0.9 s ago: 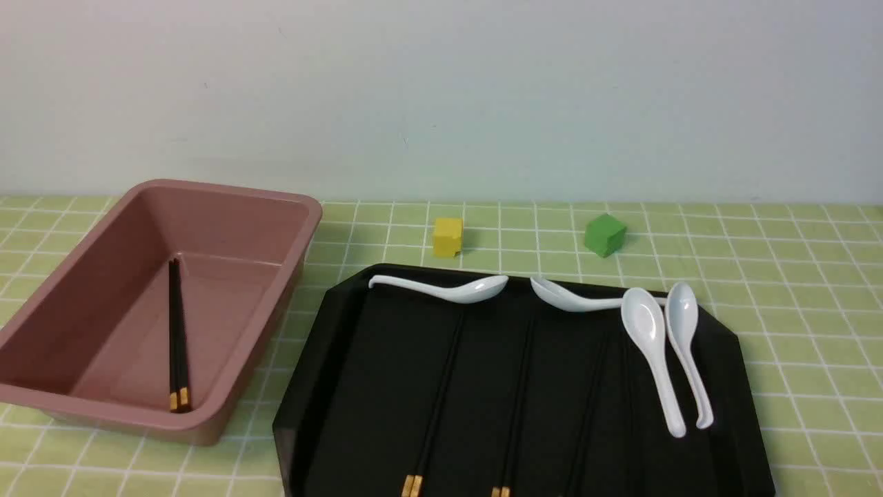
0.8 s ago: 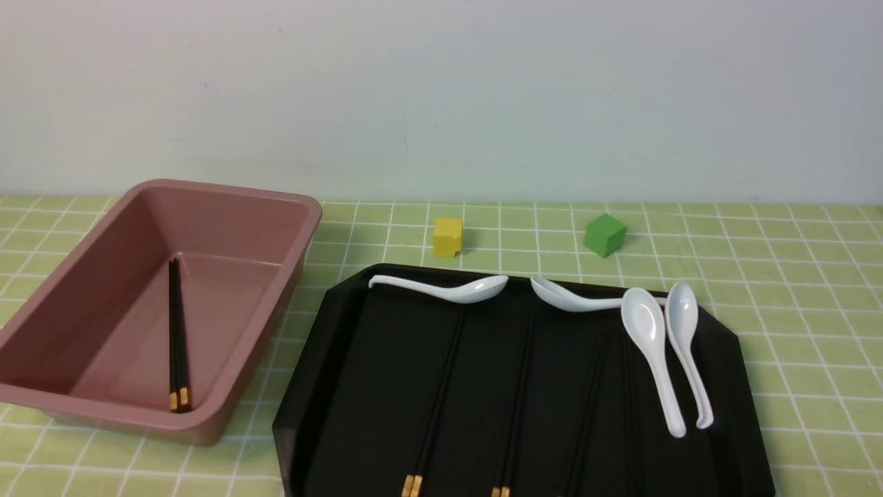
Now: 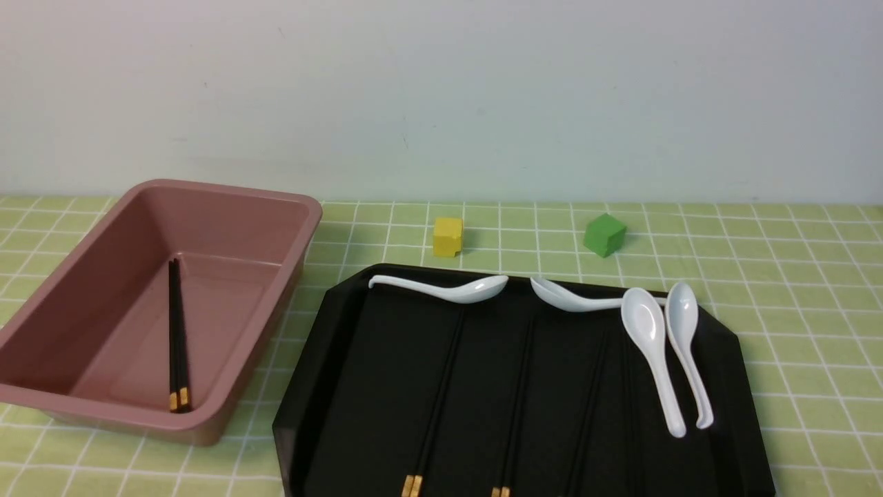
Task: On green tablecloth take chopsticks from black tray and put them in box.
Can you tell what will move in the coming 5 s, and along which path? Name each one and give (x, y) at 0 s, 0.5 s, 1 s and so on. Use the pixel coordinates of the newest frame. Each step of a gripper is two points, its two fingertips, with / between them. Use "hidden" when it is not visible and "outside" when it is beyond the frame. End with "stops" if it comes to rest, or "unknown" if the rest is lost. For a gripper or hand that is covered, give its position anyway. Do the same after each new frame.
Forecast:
black chopstick with gold band: (433, 406) (433, 406) (433, 406) (433, 406) (433, 406) (433, 406) (427, 405) (390, 387) (333, 330) (206, 276) (206, 310)
black chopstick with gold band: (440, 406) (440, 406) (440, 406) (440, 406) (440, 406) (440, 406) (434, 405) (399, 387) (343, 330) (215, 277) (220, 312)
robot's left gripper: outside outside (47, 468)/(41, 456) outside outside (402, 444)/(442, 446) (406, 430)/(446, 440) (397, 430)/(429, 435) (400, 422)/(414, 423) (166, 274)/(181, 270) (164, 313)/(191, 309)

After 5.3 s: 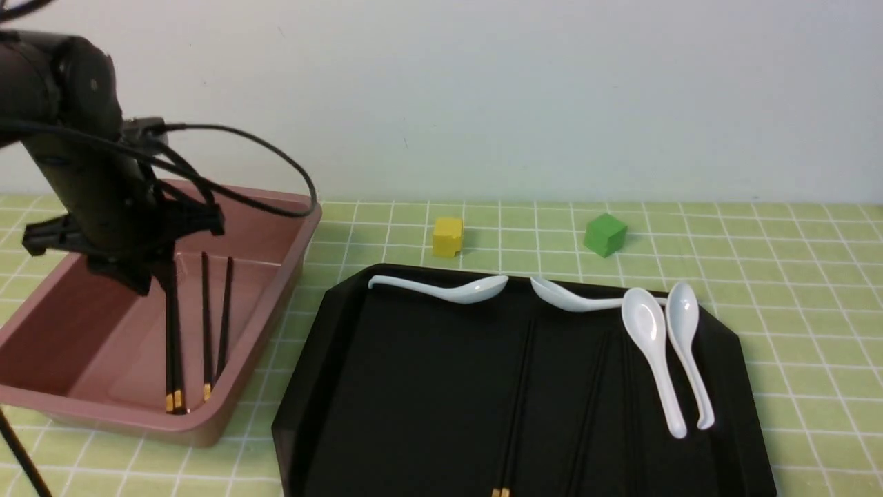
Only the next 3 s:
robot's left gripper: (150, 289)/(172, 286) (55, 330)/(55, 330) (27, 464)/(28, 464) (20, 459)/(21, 459) (24, 480)/(24, 480) outside outside

